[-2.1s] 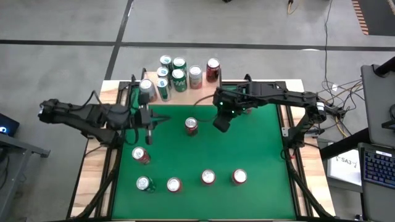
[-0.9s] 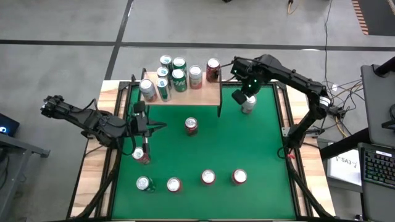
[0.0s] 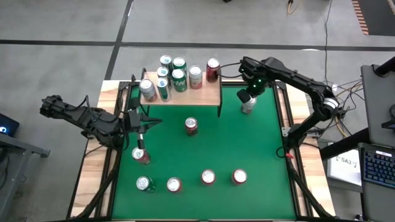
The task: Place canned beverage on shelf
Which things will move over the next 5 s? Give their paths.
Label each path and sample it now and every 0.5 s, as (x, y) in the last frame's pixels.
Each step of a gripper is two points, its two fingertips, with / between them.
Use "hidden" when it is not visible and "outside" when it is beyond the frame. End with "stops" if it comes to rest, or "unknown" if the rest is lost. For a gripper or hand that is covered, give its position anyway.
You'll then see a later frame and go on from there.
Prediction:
silver and red can: (248, 105) (248, 105) (248, 105) (248, 105) (248, 105) (248, 103) (247, 93) (232, 88) (204, 111) (191, 117) (190, 118)
robot's left gripper: (161, 120)/(161, 120) (161, 119)/(161, 119) (161, 119)/(161, 119) (161, 119)/(161, 119) (161, 118)/(161, 118) (161, 119)/(161, 119) (162, 119)/(162, 119) (165, 119)/(165, 119) (175, 123)/(176, 126) (179, 114)/(184, 128) (182, 109)/(188, 123)
robot's right gripper: (251, 97)/(251, 97) (250, 98)/(256, 94) (247, 95)/(255, 90) (244, 100)/(254, 95) (243, 105)/(254, 99) (244, 106)/(253, 101) (245, 97)/(254, 92) (235, 90)/(241, 84) (206, 119)/(209, 108) (193, 122)/(197, 111) (188, 123)/(192, 111)

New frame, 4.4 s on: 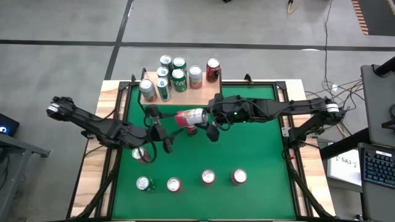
silver and red can: (191, 117) (190, 118) (188, 118) (187, 119) (181, 132) (168, 149) (162, 144) (167, 139) (169, 135) (176, 124) (193, 104)
robot's left gripper: (178, 114)/(183, 128) (182, 110)/(188, 124) (183, 109)/(189, 121) (185, 110)/(189, 123) (185, 115)/(189, 129) (168, 142)/(164, 158) (168, 136)/(166, 152) (172, 130)/(172, 146) (175, 126)/(175, 141) (172, 115)/(176, 134) (164, 102)/(174, 118)
robot's right gripper: (195, 124)/(198, 112) (189, 123)/(192, 111) (188, 122)/(192, 111) (187, 122)/(191, 108) (195, 116)/(198, 100) (198, 149)/(194, 129) (175, 152)/(173, 132) (168, 151)/(167, 131) (167, 143)/(167, 125) (170, 132)/(172, 117) (186, 102)/(195, 90)

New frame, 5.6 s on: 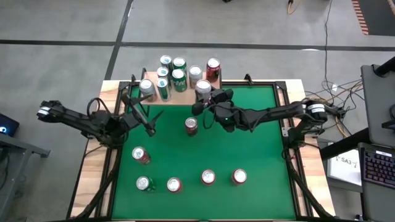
robot's left gripper: (153, 95)/(163, 109) (150, 94)/(160, 108) (149, 93)/(160, 108) (149, 93)/(160, 108) (150, 94)/(160, 108) (150, 94)/(160, 108) (151, 95)/(161, 109) (168, 110)/(174, 126) (188, 117)/(190, 133) (193, 110)/(197, 125) (194, 101)/(195, 105)
robot's right gripper: (197, 90)/(207, 86) (190, 91)/(201, 87) (191, 90)/(203, 87) (192, 87)/(204, 85) (191, 88)/(206, 84) (189, 83)/(204, 79) (185, 73)/(202, 68) (181, 87)/(191, 74) (200, 96)/(207, 82) (206, 102)/(212, 90) (212, 87)/(213, 86)

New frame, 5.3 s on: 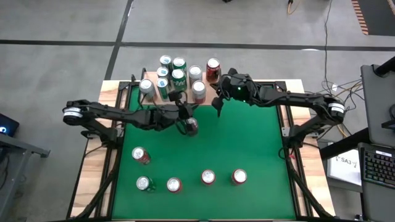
robot's left gripper: (198, 103)/(198, 103) (197, 99)/(197, 99) (197, 99)/(197, 99) (191, 98)/(191, 98) (190, 94)/(190, 94) (188, 90)/(188, 90) (187, 94)/(187, 94) (192, 108)/(192, 108) (192, 97)/(192, 97) (190, 91)/(190, 91) (189, 96)/(189, 96)
robot's right gripper: (210, 85)/(210, 85) (206, 86)/(206, 86) (204, 92)/(204, 92) (206, 85)/(206, 85) (203, 90)/(203, 90) stops

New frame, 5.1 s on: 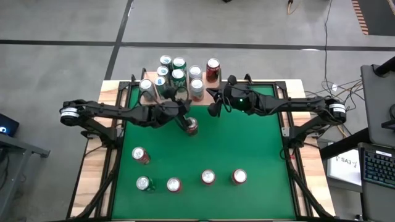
robot's left gripper: (191, 99)/(191, 99) (196, 103)/(196, 103) (195, 101)/(195, 101) (193, 96)/(193, 96) (189, 92)/(189, 92) (189, 88)/(189, 88) (189, 88)/(189, 88) (189, 91)/(189, 91) (185, 99)/(185, 99) (158, 109)/(158, 109) (151, 106)/(151, 106)
robot's right gripper: (206, 90)/(206, 90) (207, 91)/(207, 91) (206, 89)/(206, 89) (204, 88)/(204, 88) (203, 90)/(203, 90) (203, 84)/(203, 83) (202, 89)/(202, 89) (205, 88)/(205, 88) (204, 95)/(204, 95) (195, 109)/(195, 109) (183, 99)/(183, 99)

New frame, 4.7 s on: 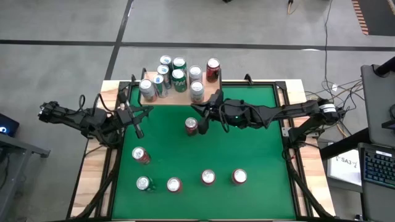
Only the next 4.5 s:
robot's left gripper: (153, 107)/(153, 107) (151, 106)/(151, 106) (149, 100)/(149, 100) (144, 95)/(144, 95) (139, 94)/(139, 94) (146, 99)/(146, 99) (156, 80)/(156, 80) (154, 70)/(154, 70) (152, 74)/(152, 74) (154, 76)/(154, 76)
robot's right gripper: (191, 106)/(191, 106) (184, 101)/(184, 101) (197, 115)/(197, 115) (167, 85)/(167, 85) (160, 77)/(160, 77) (174, 79)/(174, 79) (209, 73)/(209, 73) (215, 81)/(215, 81) stops

